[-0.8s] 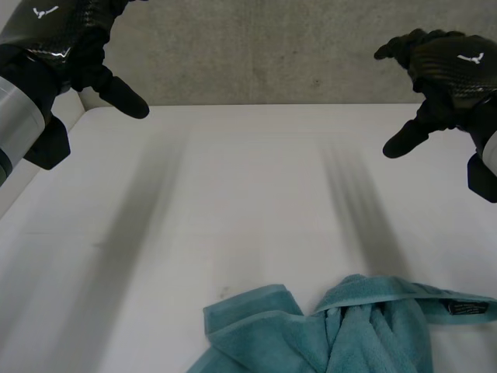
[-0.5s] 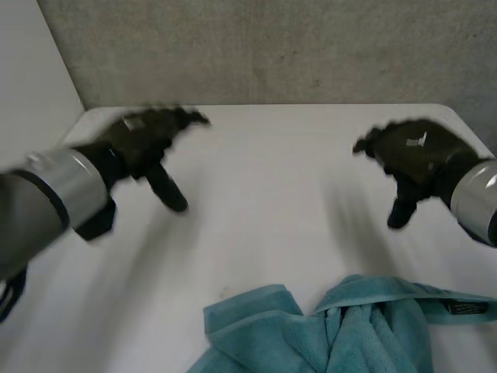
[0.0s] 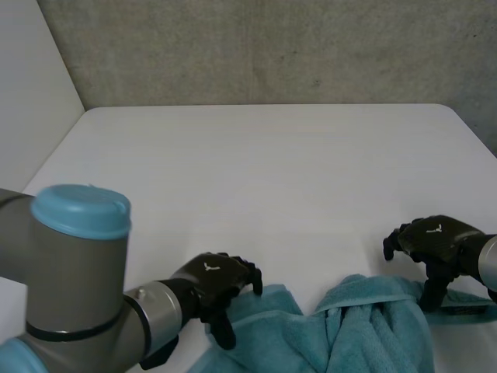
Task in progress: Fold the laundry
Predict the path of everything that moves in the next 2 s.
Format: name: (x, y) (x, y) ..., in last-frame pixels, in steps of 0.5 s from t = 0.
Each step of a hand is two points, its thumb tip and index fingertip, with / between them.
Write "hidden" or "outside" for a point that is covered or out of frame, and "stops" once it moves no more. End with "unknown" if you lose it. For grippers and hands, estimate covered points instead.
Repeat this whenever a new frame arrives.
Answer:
teal towel: (339, 333) (335, 309) (229, 22) (256, 187) (261, 189)
left hand: (228, 344)/(258, 292) (231, 226)/(242, 213) (103, 56)/(113, 43) (145, 233)/(153, 214) (137, 236)/(142, 207)
right hand: (426, 307)/(388, 257) (405, 221)/(391, 205) (459, 33)/(446, 20) (381, 226)/(370, 207) (405, 259)/(391, 210)

